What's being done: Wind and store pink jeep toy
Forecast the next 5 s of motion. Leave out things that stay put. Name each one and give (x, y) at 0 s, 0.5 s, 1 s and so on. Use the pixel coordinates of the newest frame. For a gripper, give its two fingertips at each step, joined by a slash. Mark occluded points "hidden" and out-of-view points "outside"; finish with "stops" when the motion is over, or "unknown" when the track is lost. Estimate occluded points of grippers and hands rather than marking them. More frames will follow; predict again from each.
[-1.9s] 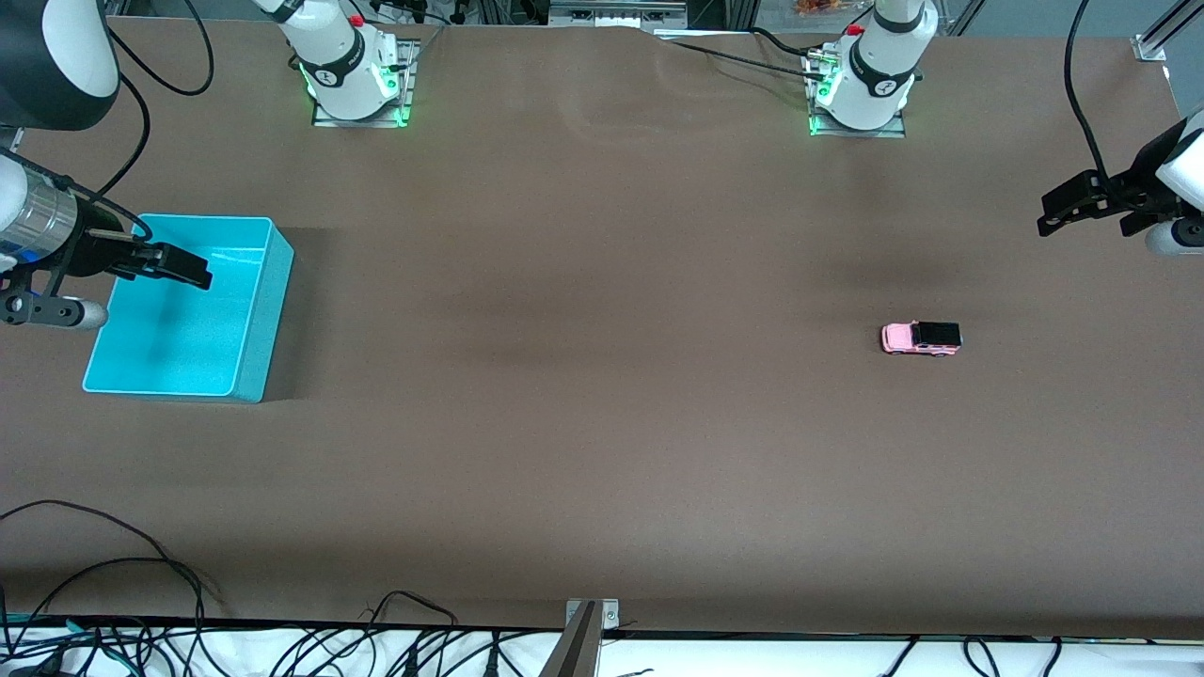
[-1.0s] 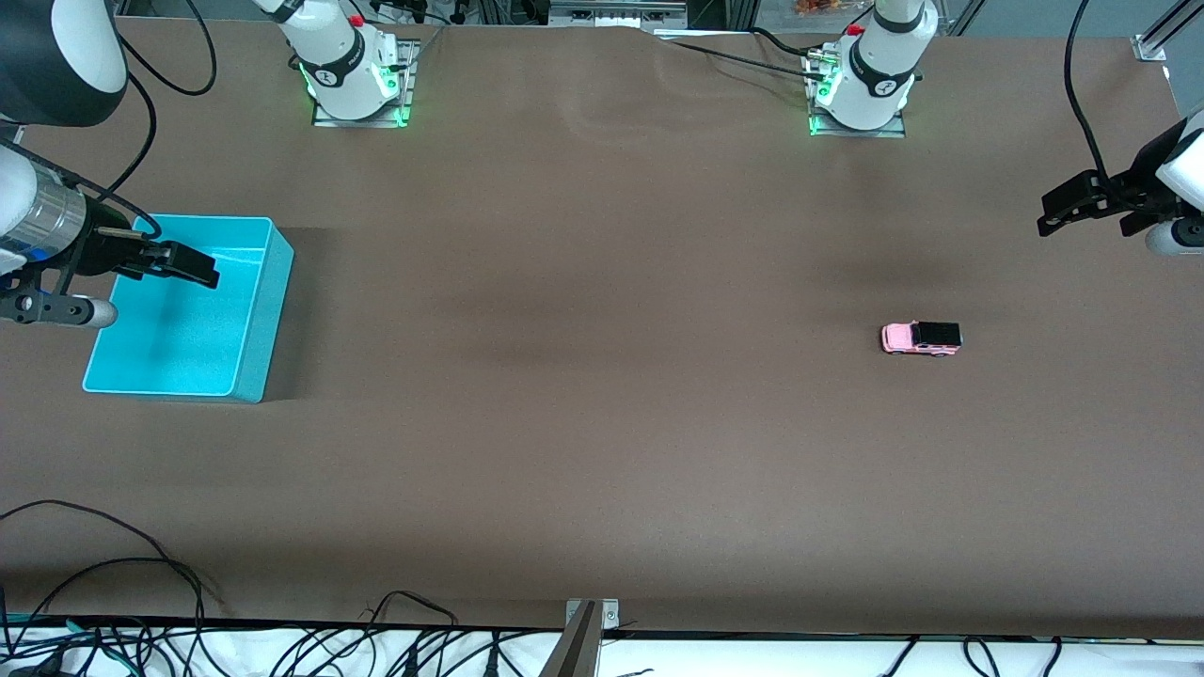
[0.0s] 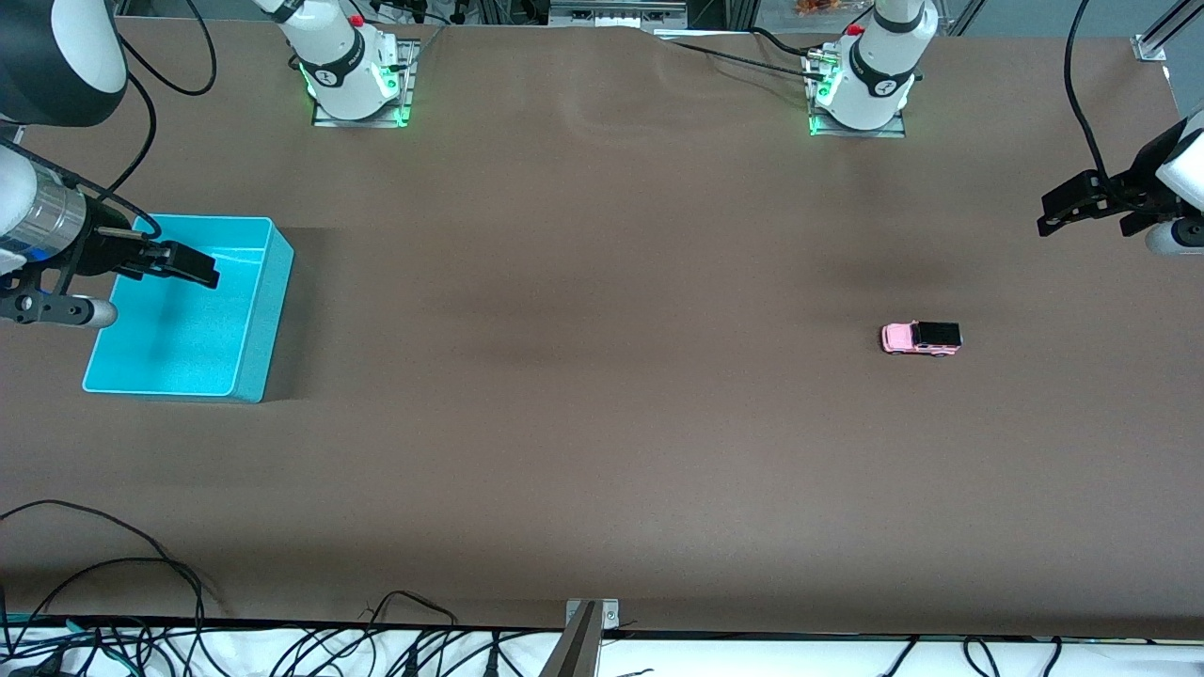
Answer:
robot's left gripper: (1044, 227)/(1119, 227) (1043, 227)/(1119, 227) (1040, 232)/(1115, 233) (1017, 267)/(1087, 267) (1013, 279)/(1079, 277) (984, 300)/(1043, 298) (950, 310)/(1005, 308) (935, 308)/(988, 313) (927, 299)/(973, 326) (925, 303)/(957, 343) (920, 312)/(940, 356)

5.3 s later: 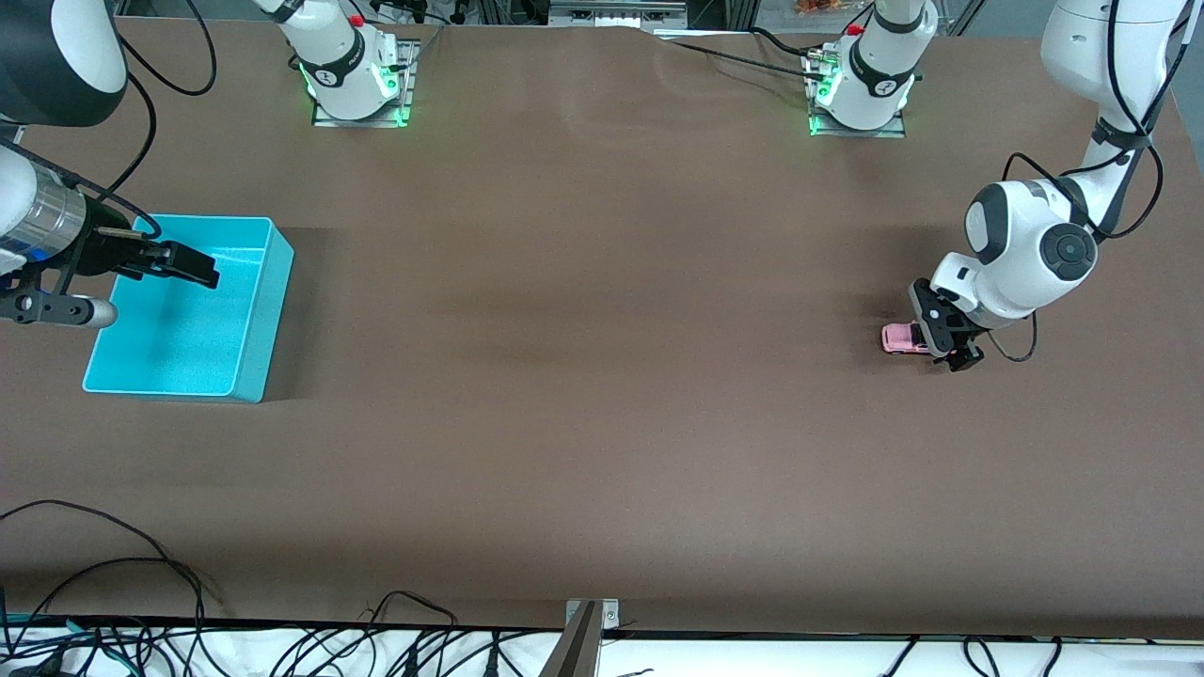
pink toy jeep: (922, 338) (911, 343) (900, 348) (893, 351) (902, 350) (910, 348) (948, 347) (977, 345) (994, 344) (1005, 342) (1012, 342)
robot's left gripper: (923, 316)/(939, 360) (927, 328)/(936, 353) (922, 335)/(930, 360) (896, 336)/(901, 361) (896, 336)/(900, 362) (918, 336)/(923, 361) (957, 334)/(963, 359) (983, 332)/(989, 357) (1002, 330)/(1008, 356) (1013, 330)/(1018, 355) (1021, 330)/(1026, 355)

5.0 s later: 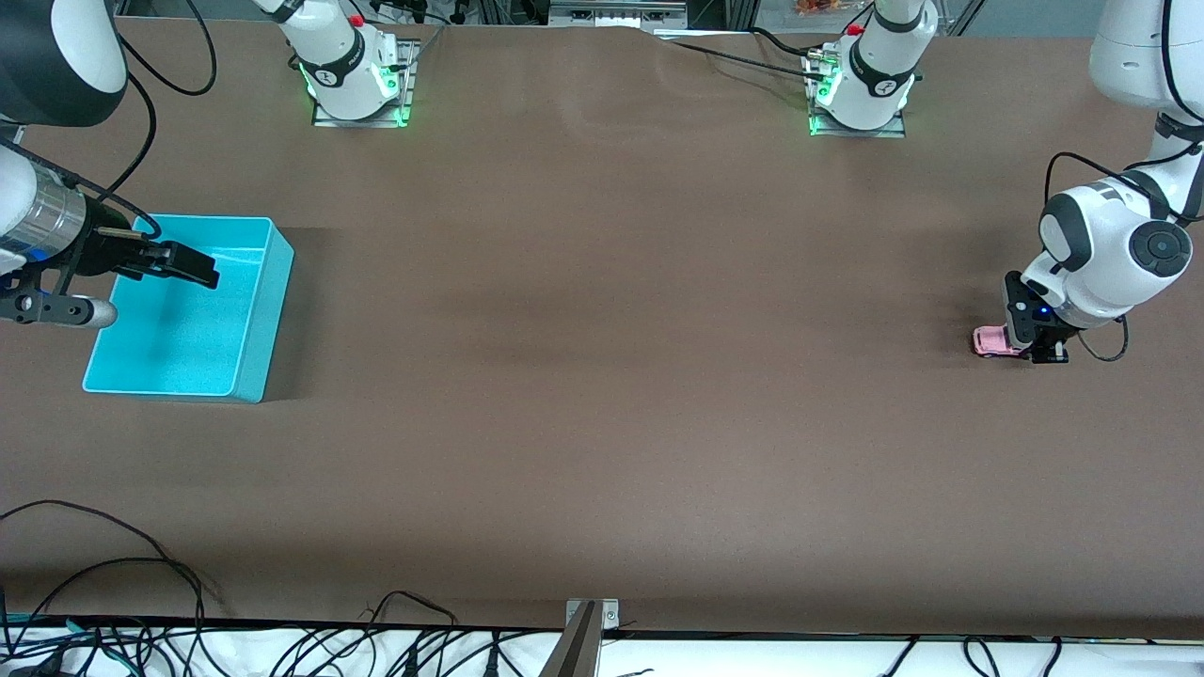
pink toy jeep: (1012, 342) (1014, 342) (1014, 342) (1009, 344) (976, 345) (895, 349) (772, 353) (616, 358) (441, 360) (324, 362) (301, 363)
robot's left gripper: (1021, 330)/(1026, 355) (1020, 330)/(1028, 354) (1020, 329)/(1029, 354) (1021, 329)/(1029, 355) (1021, 319)/(1037, 363) (1032, 325)/(1050, 370) (1057, 332)/(1082, 378) (1084, 332)/(1115, 379) (1100, 323)/(1137, 369) (1112, 309)/(1159, 354) (1118, 303)/(1172, 346)

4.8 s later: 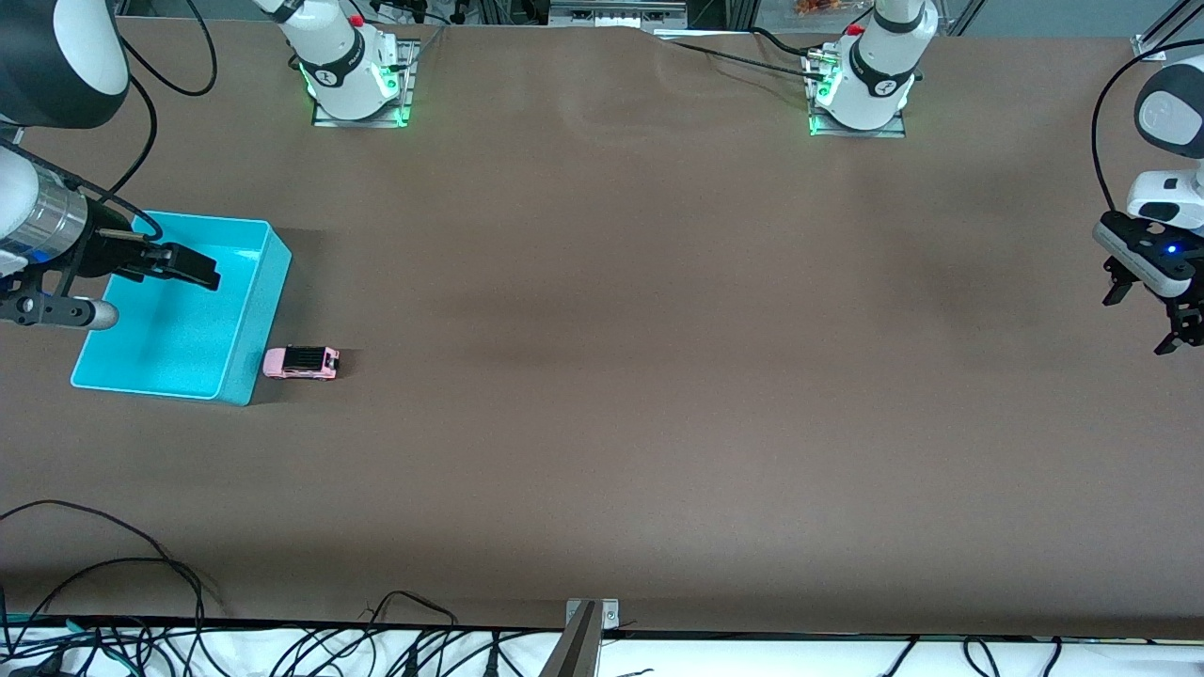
pink toy jeep: (301, 363) (301, 363) (301, 363) (301, 363) (301, 363) (301, 363) (302, 364) (303, 366) (250, 342) (183, 311) (181, 286)
robot's left gripper: (1114, 306)/(1163, 350) (1110, 292)/(1170, 334) (1083, 250)/(1157, 288) (1073, 214)/(1154, 243) (1090, 173)/(1183, 194) (1084, 177)/(1175, 195) (1069, 176)/(1157, 191) (1059, 177)/(1141, 190) (1034, 161)/(1110, 166) (1040, 179)/(1118, 181) (1035, 188)/(1112, 191)
robot's right gripper: (145, 275)/(213, 282) (174, 287)/(243, 282) (206, 330)/(259, 289) (263, 372)/(282, 317) (290, 383)/(298, 332) (299, 378)/(304, 330) (303, 372)/(304, 346) (305, 376)/(306, 351) (272, 371)/(272, 342) (176, 325)/(179, 294) (166, 290)/(167, 263)

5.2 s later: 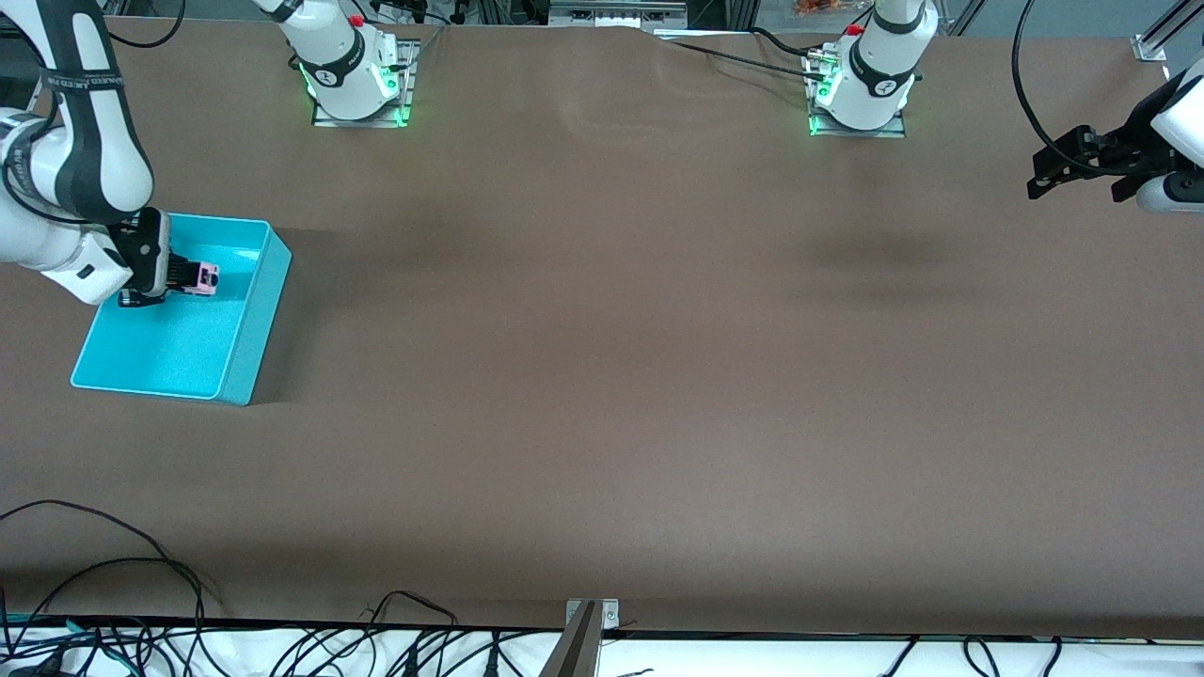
pink toy jeep: (181, 276) (197, 281) (209, 285) stops
robot's right gripper: (179, 288)/(182, 262) (194, 291)/(197, 267) (208, 294)/(211, 270) (211, 299)/(215, 263) (179, 320)/(184, 270) (148, 340)/(176, 283) (137, 313)/(201, 286) (133, 289)/(205, 285) (118, 275)/(191, 279) (117, 268)/(188, 273) (107, 250)/(174, 256)

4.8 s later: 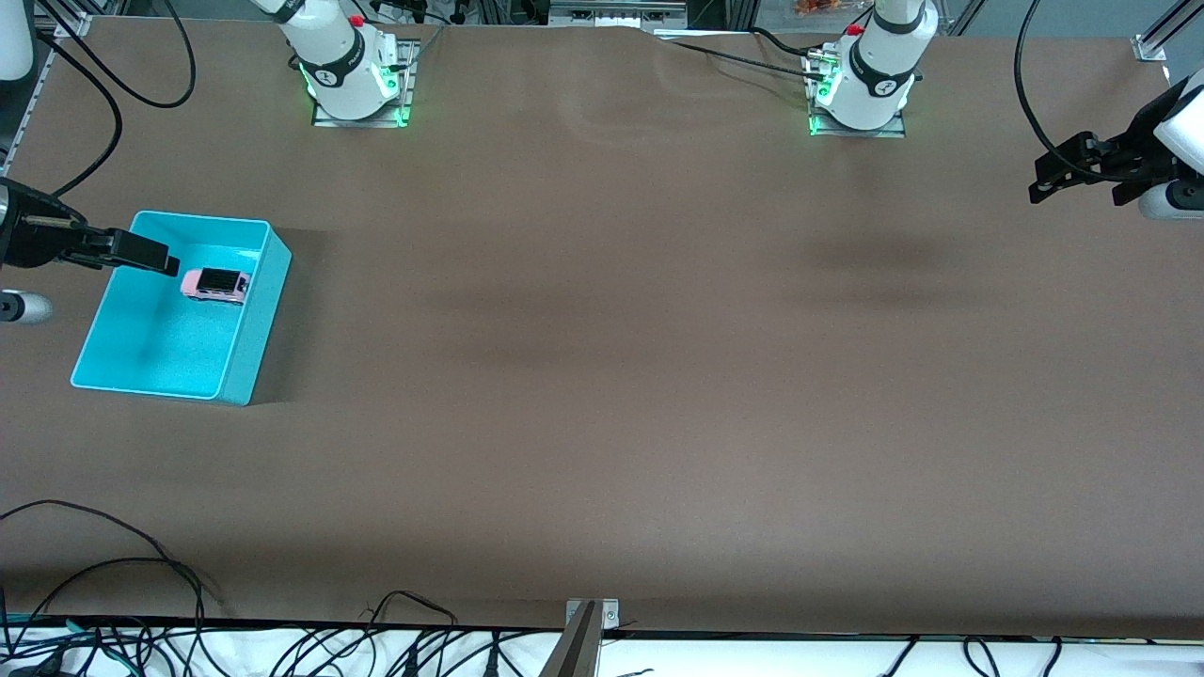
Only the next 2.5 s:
robot's right gripper: (106, 262)/(174, 268) (109, 231)/(177, 236) stops

